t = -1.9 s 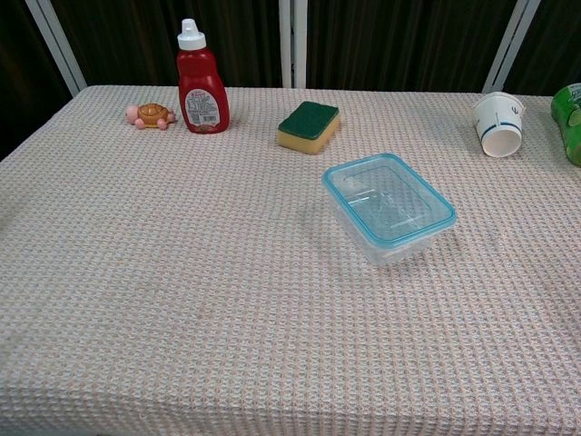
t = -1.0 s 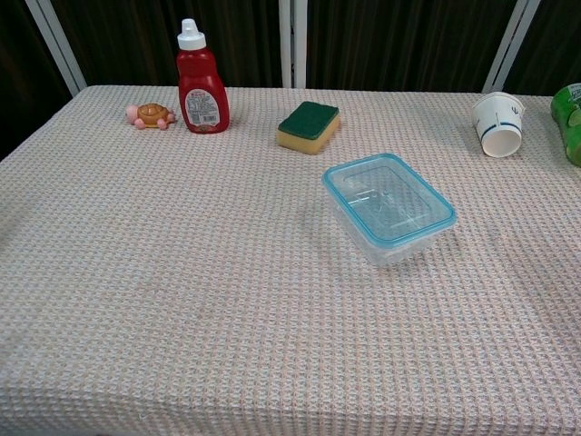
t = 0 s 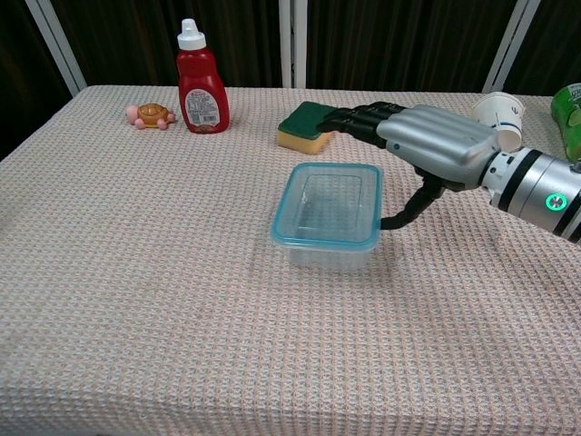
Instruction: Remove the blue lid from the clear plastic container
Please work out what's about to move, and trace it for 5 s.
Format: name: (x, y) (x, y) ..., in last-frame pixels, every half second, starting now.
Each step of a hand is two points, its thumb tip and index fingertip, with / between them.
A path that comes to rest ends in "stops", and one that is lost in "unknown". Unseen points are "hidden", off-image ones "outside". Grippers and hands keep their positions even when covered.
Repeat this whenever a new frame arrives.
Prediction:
clear plastic container: (328, 217) (313, 225) (310, 226) (324, 231) (339, 235) (342, 236) (342, 236) (338, 231) (330, 224) (330, 222) (324, 205)
blue plastic lid: (328, 205) (313, 214) (310, 215) (324, 220) (339, 225) (342, 225) (342, 225) (338, 221) (331, 214) (331, 212) (326, 193)
left robot hand: outside outside outside outside (16, 203)/(78, 78) (158, 239)/(246, 117) (310, 277)/(410, 167) (301, 263)/(375, 171) (265, 242)/(330, 159) (278, 241)/(345, 164) (283, 229)/(331, 158)
right robot hand: (374, 224)/(318, 128) (332, 236)/(269, 157) (309, 163)/(270, 159) (340, 141)/(313, 175) (406, 168)/(372, 153) outside outside outside outside outside (484, 217)/(449, 159)

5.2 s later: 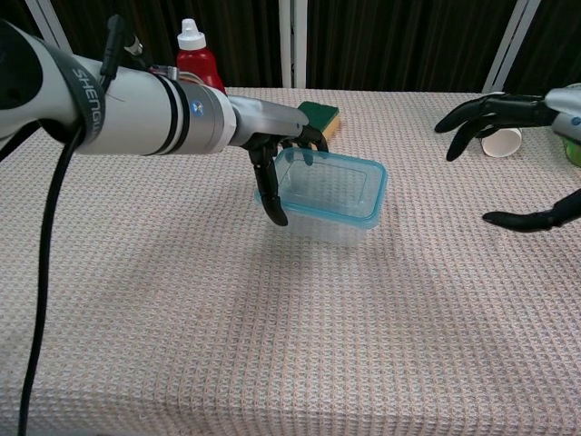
clear plastic container: (322, 198) (313, 194) (314, 194) (314, 194) (314, 192) (316, 194) (319, 200) (320, 206) (322, 211) stops
blue plastic lid: (324, 185) (314, 181) (315, 181) (315, 179) (315, 176) (317, 172) (321, 167) (326, 152) (364, 104) (426, 79) (442, 120)
left robot hand: (285, 224)/(325, 155) (282, 221)/(312, 153) (284, 222)/(312, 154) (284, 223)/(311, 155) (285, 223)/(312, 155) (287, 222)/(315, 151) (290, 219)/(323, 142) (255, 201)/(293, 118) (182, 171)/(219, 84) (102, 136)/(123, 39) (61, 128)/(74, 25)
right robot hand: (484, 217)/(449, 159) (394, 222)/(372, 177) (362, 223)/(338, 184) (357, 216)/(337, 178) (359, 205)/(341, 168) (354, 193)/(340, 163) (341, 183)/(336, 170) (342, 156)/(340, 146) (381, 91)/(378, 81) (436, 59)/(432, 47) (456, 107)/(442, 58)

